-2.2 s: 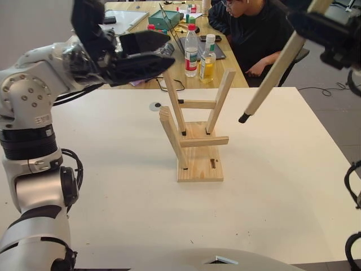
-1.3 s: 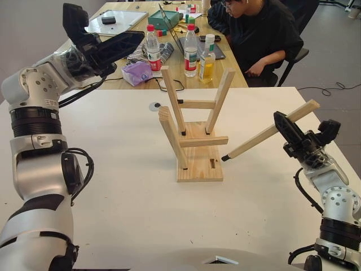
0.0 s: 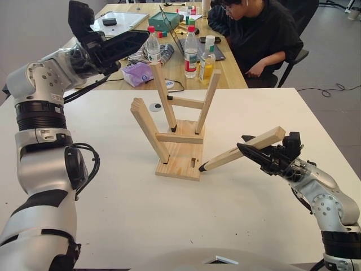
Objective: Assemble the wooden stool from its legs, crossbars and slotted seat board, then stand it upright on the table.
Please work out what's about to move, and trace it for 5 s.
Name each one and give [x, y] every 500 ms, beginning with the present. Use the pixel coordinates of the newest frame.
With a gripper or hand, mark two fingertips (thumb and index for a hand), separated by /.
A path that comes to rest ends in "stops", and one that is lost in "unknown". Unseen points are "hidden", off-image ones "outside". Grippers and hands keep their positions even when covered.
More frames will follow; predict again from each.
partly assembled wooden stool: [178, 126] [178, 126] [179, 126] [185, 128] [191, 129] [193, 130] [192, 130] [189, 129] [182, 127] [176, 125] [175, 125]
wooden leg with black tip: [243, 149] [237, 146] [232, 143] [235, 147] [241, 148] [242, 144] [239, 140] [233, 137] [225, 135] [218, 134] [217, 133]
left gripper: [149, 34]/[147, 32] [148, 33]/[145, 31] [148, 32]/[145, 30] [151, 32]/[148, 30] [153, 32]/[150, 30] [156, 33]/[153, 31] [158, 36]/[156, 34] [155, 47]/[152, 45] [144, 70]/[140, 68] [137, 91]/[132, 89] [142, 104]/[136, 100]
right gripper: [237, 145]/[241, 136] [231, 139]/[235, 132] [224, 138]/[230, 130] [225, 149]/[228, 135] [229, 154]/[230, 138] [232, 150]/[233, 134] [231, 145]/[229, 131] [225, 142]/[223, 129] [217, 140]/[215, 127] [209, 139]/[208, 125] [208, 139]/[206, 125]

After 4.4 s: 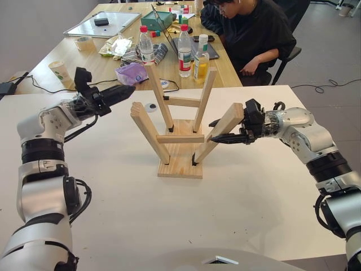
partly assembled wooden stool: [177, 125] [175, 125] [174, 125] [173, 125] [170, 124] [171, 124] [171, 125] [175, 124] [179, 123] [180, 124] [181, 125]
wooden leg with black tip: [219, 134] [217, 133] [215, 133] [214, 133] [211, 134] [211, 134] [208, 132] [210, 131] [213, 130] [216, 131] [219, 132]
left gripper: [136, 88]/[131, 86] [141, 102]/[135, 97] [146, 115]/[138, 109] [145, 113]/[136, 107] [126, 114]/[126, 105] [127, 129]/[127, 116] [132, 135]/[129, 123] [137, 135]/[133, 124] [141, 132]/[137, 123] [143, 126]/[140, 120] [145, 120]/[142, 116]
right gripper: [210, 139]/[209, 125] [208, 139]/[207, 125] [206, 138]/[205, 124] [205, 139]/[204, 125] [203, 140]/[201, 125] [201, 142]/[200, 127] [199, 141]/[196, 126] [201, 138]/[198, 124] [204, 136]/[201, 123] [207, 136]/[205, 124] [210, 137]/[210, 125]
hand on the right: [243, 69]/[240, 72] [242, 69]/[240, 71] [242, 68]/[239, 71] [241, 68]/[238, 71] [240, 68]/[237, 71] [245, 69]/[242, 71] [246, 69]/[244, 72] [249, 70]/[246, 73] [252, 71]/[249, 74] [252, 73]/[249, 76] [252, 75]/[249, 78]

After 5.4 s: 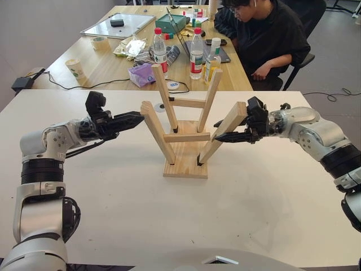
partly assembled wooden stool: [183, 125] [182, 125] [180, 125] [179, 126] [178, 126] [177, 128] [189, 136] [181, 134] [181, 134] [181, 135] [182, 137]
wooden leg with black tip: [223, 133] [221, 132] [215, 131] [213, 133] [213, 136] [212, 140] [239, 142] [232, 129] [232, 129] [230, 131] [226, 136]
left gripper: [144, 117]/[142, 114] [145, 120]/[142, 116] [149, 133]/[145, 126] [151, 140]/[146, 131] [152, 147]/[147, 135] [153, 151]/[147, 138] [168, 163]/[170, 143] [156, 159]/[154, 143] [162, 159]/[155, 147] [168, 157]/[166, 150] [163, 123]/[160, 119]
right gripper: [214, 138]/[214, 126] [212, 137]/[211, 125] [206, 137]/[204, 125] [203, 140]/[202, 127] [203, 145]/[202, 130] [201, 149]/[202, 134] [219, 187]/[222, 168] [230, 172]/[238, 152] [254, 133]/[270, 126] [246, 121]/[254, 115] [245, 119]/[248, 117]
hand on the left: outside [210, 25]/[207, 22] [202, 29]/[196, 26] [200, 29]/[194, 27] [197, 34]/[192, 31] [196, 38]/[191, 35] [193, 33]/[188, 31] [202, 33]/[196, 31] [212, 34]/[206, 34] [213, 33]/[207, 33] [209, 34]/[203, 33]
hand on the right: [254, 72]/[252, 75] [258, 87]/[258, 92] [257, 91]/[257, 96] outside outside outside outside outside outside outside outside

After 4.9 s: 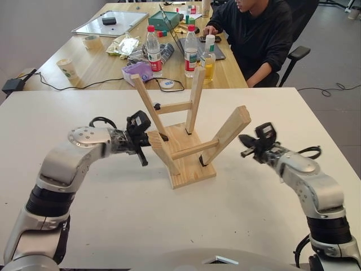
left gripper: [168, 140]/[165, 136] [135, 15]/[131, 11] [186, 137]/[184, 134] [181, 97]/[179, 94] [200, 117]/[197, 114] [200, 141]/[198, 138] [206, 146]/[205, 143] [211, 128]/[209, 126] [202, 129]/[200, 127] [184, 143]/[183, 141] [167, 156]/[166, 154]
right gripper: [239, 137]/[241, 135] [287, 8]/[292, 3] [219, 117]/[221, 114] [250, 110]/[253, 108] [243, 132]/[250, 126] [232, 140]/[238, 132] [232, 143]/[239, 134] [233, 144]/[239, 135] [232, 144]/[238, 135] [231, 144]/[235, 136] [229, 143]/[233, 137]
hand on the left: [210, 34]/[205, 33] [197, 32]/[192, 30] [198, 38]/[193, 36] [201, 35]/[196, 35] [201, 34]/[196, 35] [204, 33]/[199, 33] [202, 32]/[198, 32] [198, 31]/[193, 30] [197, 32]/[192, 30] [197, 34]/[192, 32] [198, 36]/[193, 34]

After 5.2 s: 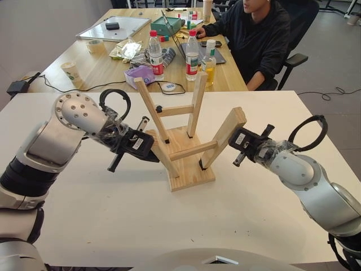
partly assembled wooden stool: [181, 139] [184, 132] [186, 132] [186, 132] [186, 141] [186, 150] [186, 151] [186, 150] [188, 153] [194, 156] [194, 154]
wooden leg with black tip: [223, 138] [226, 139] [227, 137] [227, 137] [232, 137] [238, 137] [240, 136] [240, 134] [232, 129] [222, 121] [223, 121]
black smartphone: [210, 38] [210, 38] [210, 38] [210, 38] [210, 38] [210, 38] [210, 38] [210, 38] [219, 37] [235, 32] [227, 39]
left gripper: [160, 161]/[159, 159] [161, 155]/[160, 152] [130, 143]/[129, 141] [127, 148]/[125, 145] [126, 149]/[124, 147] [125, 151]/[124, 148] [140, 150]/[138, 147] [158, 148]/[156, 145] [154, 171]/[153, 165] [143, 195]/[145, 185] [158, 188]/[155, 175]
right gripper: [228, 143]/[232, 137] [227, 148]/[231, 142] [228, 163]/[235, 155] [204, 167]/[217, 159] [212, 167]/[222, 159] [221, 168]/[227, 160] [226, 177]/[232, 166] [230, 188]/[238, 173] [230, 188]/[239, 171] [242, 192]/[249, 167] [223, 187]/[234, 166]
hand on the left: [199, 37]/[193, 35] [197, 34]/[192, 32] [197, 34]/[192, 32] [201, 36]/[196, 35] [200, 35]/[195, 33] [199, 34]/[194, 32] [203, 34]/[198, 33] [209, 34]/[204, 34] [213, 32]/[210, 37] [229, 24]/[231, 33] [222, 25]/[220, 34]
hand on the right: outside outside outside outside outside outside outside outside [239, 57]/[235, 60] [240, 32]/[231, 35] [234, 37]/[230, 43]

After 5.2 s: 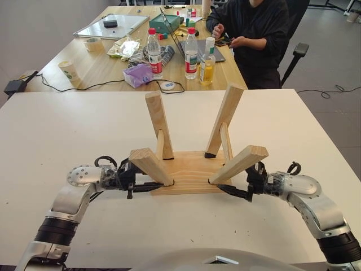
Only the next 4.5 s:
partly assembled wooden stool: [194, 153] [194, 156] [194, 160] [196, 157] [198, 153] [200, 150] [200, 150] [200, 150] [201, 145] [202, 122]
wooden leg with black tip: [224, 120] [219, 126] [213, 132] [214, 138] [214, 143] [215, 148] [215, 148] [215, 148] [216, 144] [223, 124]
left gripper: [164, 185]/[160, 171] [164, 182]/[160, 172] [164, 180]/[160, 173] [163, 166]/[160, 160] [161, 152]/[160, 147] [160, 139]/[160, 133] [163, 154]/[161, 144] [166, 170]/[162, 155] [167, 174]/[162, 158] [161, 136]/[156, 132]
right gripper: [216, 185]/[228, 166] [217, 178]/[226, 165] [218, 171]/[225, 164] [219, 160]/[225, 158] [221, 150]/[226, 152] [222, 140]/[226, 146] [226, 155]/[232, 152] [230, 170]/[237, 159] [235, 172]/[243, 157] [248, 124]/[253, 122]
hand on the left: [219, 26]/[216, 34] [225, 25]/[225, 31] [231, 25]/[234, 29] [232, 25]/[235, 29] [233, 26]/[237, 30] [235, 26]/[239, 30] [222, 29]/[223, 31] [209, 32]/[207, 32] [199, 33]/[194, 31] [200, 28]/[196, 28]
hand on the right: [232, 40]/[229, 46] [251, 46]/[250, 51] [270, 53]/[270, 56] [270, 48]/[270, 52] [270, 43]/[269, 47] [270, 38]/[269, 42] [262, 41]/[260, 45] [253, 43]/[251, 47] [246, 45]/[245, 48] [248, 42]/[246, 45]

